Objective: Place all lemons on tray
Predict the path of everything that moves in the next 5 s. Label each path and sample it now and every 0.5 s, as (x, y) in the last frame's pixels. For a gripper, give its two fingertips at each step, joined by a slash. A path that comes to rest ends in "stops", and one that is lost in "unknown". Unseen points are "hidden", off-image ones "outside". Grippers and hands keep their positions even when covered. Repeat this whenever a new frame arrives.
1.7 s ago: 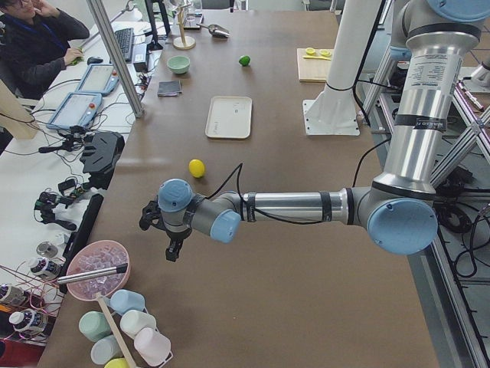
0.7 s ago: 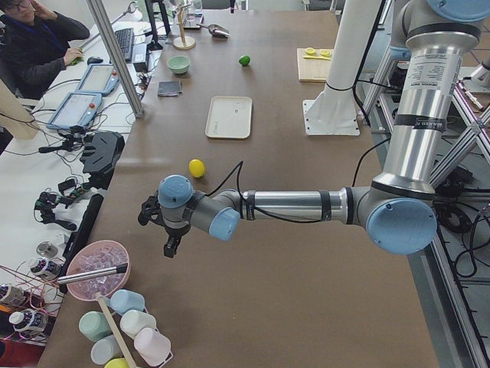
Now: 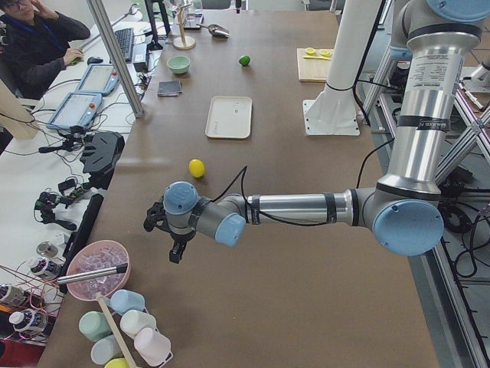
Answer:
yellow lemon: (197, 168) hidden hidden hidden (197, 168) (197, 168) (197, 168) (197, 168) (197, 168) (201, 157) (207, 143)
robot's left gripper: (179, 258)/(189, 234) (173, 246)/(184, 223) (172, 211)/(185, 191) (185, 182)/(197, 165) (191, 173)/(204, 158) (190, 175)/(203, 162) (191, 177)/(204, 163) (191, 179)/(204, 165) (194, 179)/(206, 166) (196, 171)/(203, 159) (206, 155)/(210, 143)
robot's right gripper: (234, 11)/(233, 5) (234, 14)/(234, 9) (232, 23)/(231, 18) (229, 34)/(228, 29) (230, 37)/(229, 32) stops

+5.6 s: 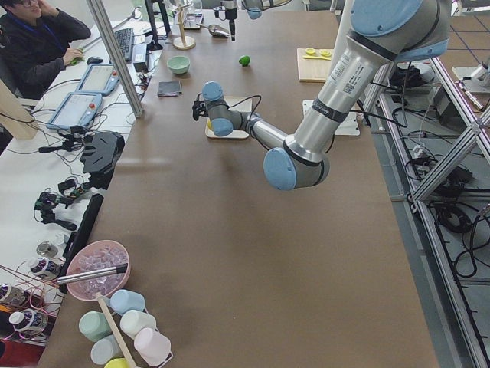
yellow lemon: (215, 124) (220, 125) (224, 125) stops
green lemon: (244, 61) (244, 61) (244, 61) (244, 61) (244, 61) (244, 61) (243, 61) (241, 61) (239, 65) (237, 80) (235, 94)
robot's left gripper: (219, 134)/(220, 122) (226, 131)/(226, 117) (223, 131)/(221, 115) (198, 147)/(198, 129) (187, 181)/(192, 164) (189, 197)/(197, 180) stops
robot's right gripper: (230, 38)/(229, 33) (230, 38)/(229, 33) (229, 38)/(229, 33) (227, 39)/(228, 34) (232, 48)/(233, 42) (242, 59)/(241, 51) (245, 60)/(241, 53) (243, 61)/(241, 56) (238, 64)/(237, 59) (234, 82)/(234, 77) (233, 97)/(233, 91)

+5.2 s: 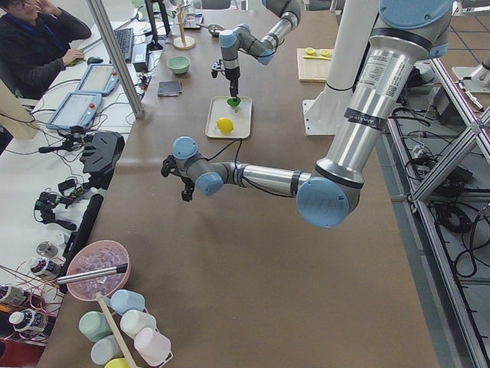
robot's left gripper: (190, 199)/(198, 182) (190, 199)/(198, 181) (190, 199)/(197, 181) (189, 198)/(196, 180) (176, 207)/(185, 189) (166, 241)/(179, 219) (183, 270)/(190, 243) (182, 267)/(187, 239) (182, 267)/(187, 239) (181, 267)/(186, 239) (192, 264)/(195, 236)
robot's right gripper: (232, 100)/(233, 93) (231, 100)/(232, 90) (226, 90)/(228, 82) (222, 61)/(224, 53) (233, 33)/(231, 26) (245, 14)/(242, 8) (247, 8)/(246, 1) stops

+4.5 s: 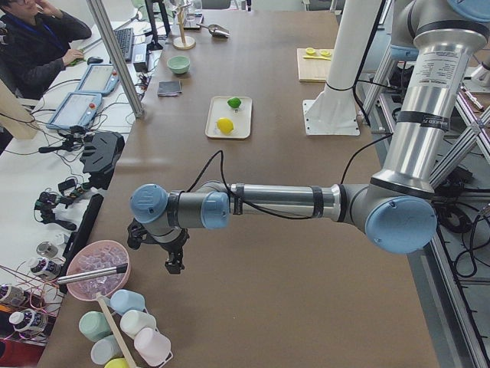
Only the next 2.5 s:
robot's left gripper: (181, 267)/(186, 239) (192, 263)/(196, 235) (188, 265)/(194, 237) stops

